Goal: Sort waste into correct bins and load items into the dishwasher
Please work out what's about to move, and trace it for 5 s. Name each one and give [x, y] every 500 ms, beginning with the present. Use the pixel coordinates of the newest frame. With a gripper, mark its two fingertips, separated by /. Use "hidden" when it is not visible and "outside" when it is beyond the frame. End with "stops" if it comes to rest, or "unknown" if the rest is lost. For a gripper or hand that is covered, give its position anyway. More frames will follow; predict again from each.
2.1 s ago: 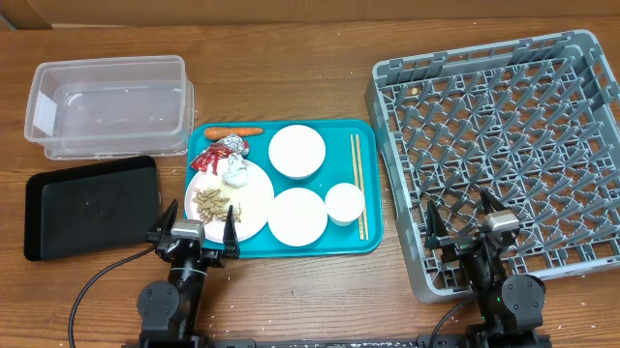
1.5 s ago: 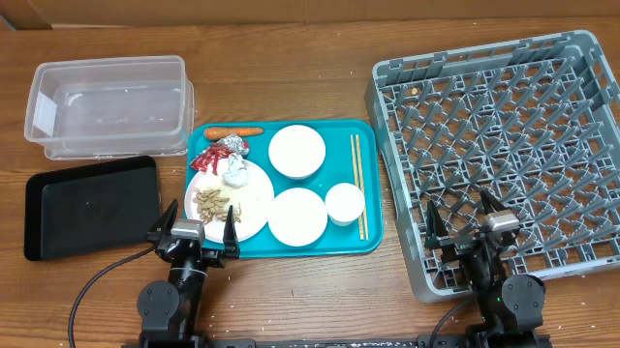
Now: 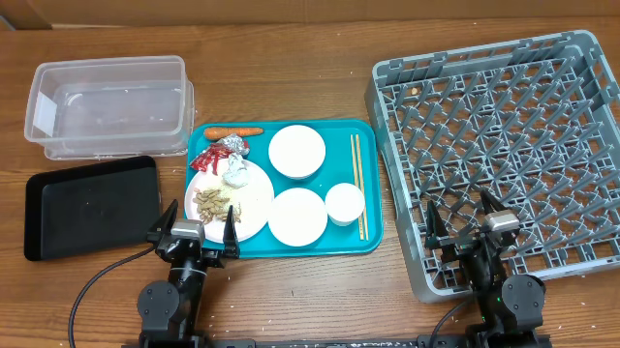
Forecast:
red and silver foil wrapper: [219, 153] [219, 153] [219, 153] [219, 153] [219, 153] [219, 153] hidden hidden hidden [224, 147] [213, 125]
robot's left gripper: [178, 202]/[230, 207] [178, 202]/[230, 207] [179, 204]/[230, 207] [167, 209]/[221, 211] [157, 187]/[214, 185] [167, 170]/[221, 165] [198, 165]/[240, 146] [217, 165]/[254, 141] [214, 167]/[247, 144] [230, 157]/[230, 157] [222, 123]/[222, 123]
robot's right gripper: [430, 202]/[480, 192] [430, 202]/[480, 192] [430, 202]/[476, 196] [442, 193]/[492, 189] [441, 170]/[494, 173] [437, 173]/[489, 178] [437, 173]/[489, 178] [437, 175]/[489, 180] stops

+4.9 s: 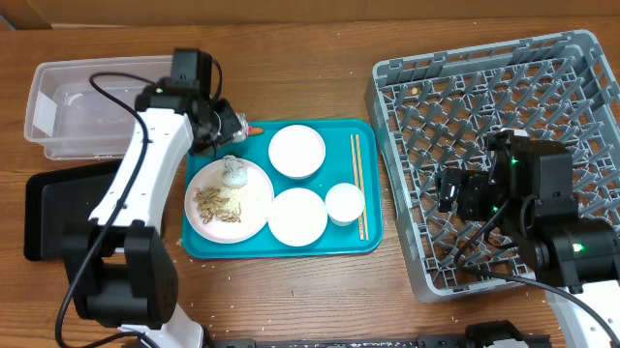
red and silver foil wrapper: [223, 130] [173, 104] hidden hidden [147, 117] [147, 117] [147, 117] [150, 111] [152, 105] [155, 100] hidden
crumpled white napkin: [234, 171] [234, 171] [234, 171] [234, 171] hidden hidden hidden hidden hidden [149, 130] hidden
robot's left gripper: [225, 134]/[225, 134] [176, 96]/[176, 96] [126, 115]/[157, 93] [186, 163]/[231, 143] [214, 174]/[248, 165] [221, 176]/[246, 169] [233, 175]/[233, 175] [209, 131]/[209, 131] [151, 106]/[151, 106] [124, 115]/[152, 98] [159, 138]/[190, 120]

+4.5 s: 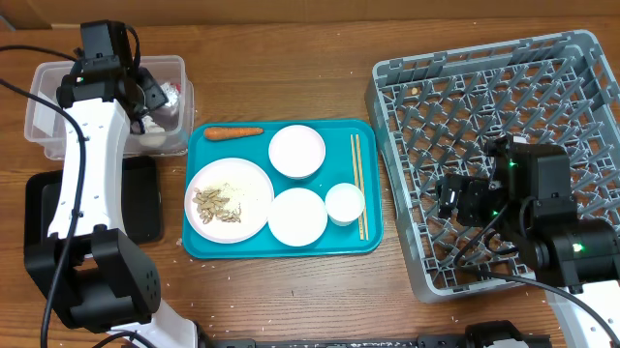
white cup: [345, 204] [345, 204] [345, 204] [345, 204] [345, 204] [345, 204] [341, 182] [335, 154] [330, 126] [346, 123] [357, 127]
robot's left gripper: [124, 115]/[152, 98] [159, 138]/[190, 120] [190, 190]/[229, 176] [181, 195]/[234, 181] [186, 201]/[236, 185] [242, 161]/[284, 154] [311, 192]/[339, 195] [324, 198]/[325, 198] [308, 133]/[308, 133] [329, 126]/[329, 126] [340, 131]/[340, 131]
robot's right gripper: [437, 187]/[490, 193] [436, 186]/[488, 192] [406, 162]/[451, 163] [352, 203]/[397, 198] [344, 210]/[389, 207] [396, 163]/[447, 170] [462, 168]/[512, 192] [462, 169]/[512, 193] [446, 133]/[495, 147] [385, 161]/[394, 129] [374, 169]/[374, 126]

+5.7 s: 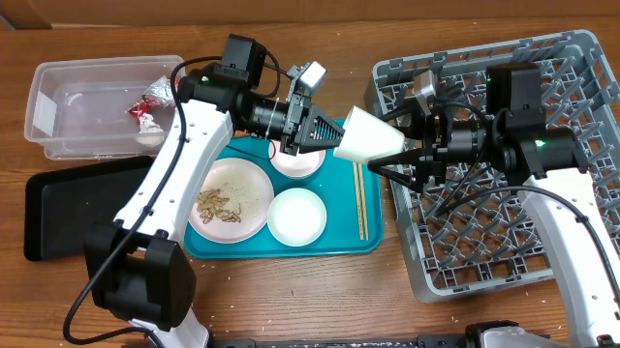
white cup: [369, 136] [371, 136] [372, 136] [406, 145] [488, 166] [570, 188] [590, 205] [577, 211] [572, 212] [572, 212] hidden
robot's left gripper: [351, 139]/[351, 139] [354, 138]/[354, 138] [354, 138]/[354, 138] [339, 145]/[352, 137] [247, 171]/[269, 165] [194, 171]/[217, 166] [193, 171]/[216, 165] [193, 171]/[216, 166] [193, 172]/[216, 167] [197, 171]/[222, 164] [198, 171]/[223, 164]
robot's right gripper: [370, 167]/[372, 128] [370, 162]/[372, 129] [370, 159]/[373, 130] [372, 154]/[384, 133] [458, 137]/[489, 143] [593, 175]/[618, 204] [583, 193]/[606, 222] [572, 194]/[601, 231] [567, 184]/[590, 220] [485, 112]/[515, 127] [334, 130]/[367, 121]

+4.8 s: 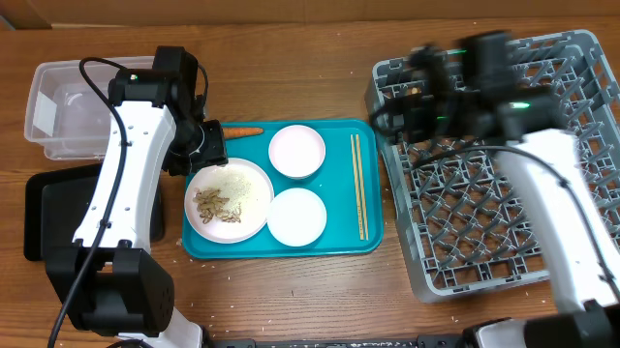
pale pink bowl: [296, 152] [298, 153] [300, 154] [304, 155] [314, 155] [381, 102] [477, 29] hidden hidden hidden hidden
robot's right gripper: [368, 123]/[401, 115] [322, 143]/[352, 140] [323, 155]/[336, 154] [331, 156]/[335, 157] [341, 160]/[341, 160] [383, 87]/[383, 87] [593, 53]/[593, 54] outside outside [566, 125]/[571, 127] [533, 126]/[551, 131]

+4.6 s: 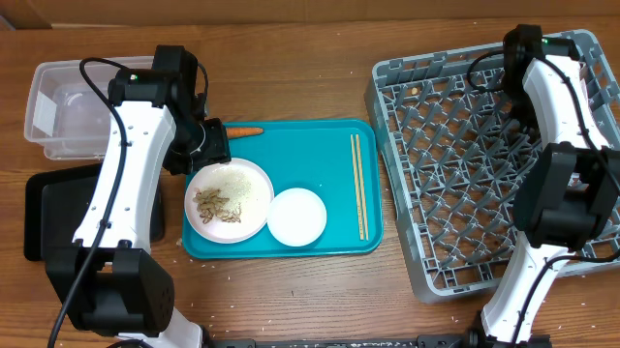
pale pink bowl: hidden hidden [564, 106] [562, 105] [560, 103] [564, 103] [564, 104] [565, 104] hidden [582, 98] [583, 96]
robot's right gripper: [556, 129]/[566, 131] [530, 120]/[548, 126] [543, 76]/[569, 88] [528, 71]/[559, 79] [540, 111]/[575, 123] [566, 105]/[600, 126] [532, 80]/[565, 96] [509, 84]/[540, 97] [541, 91]/[576, 107] [552, 68]/[591, 86] [589, 55]/outside

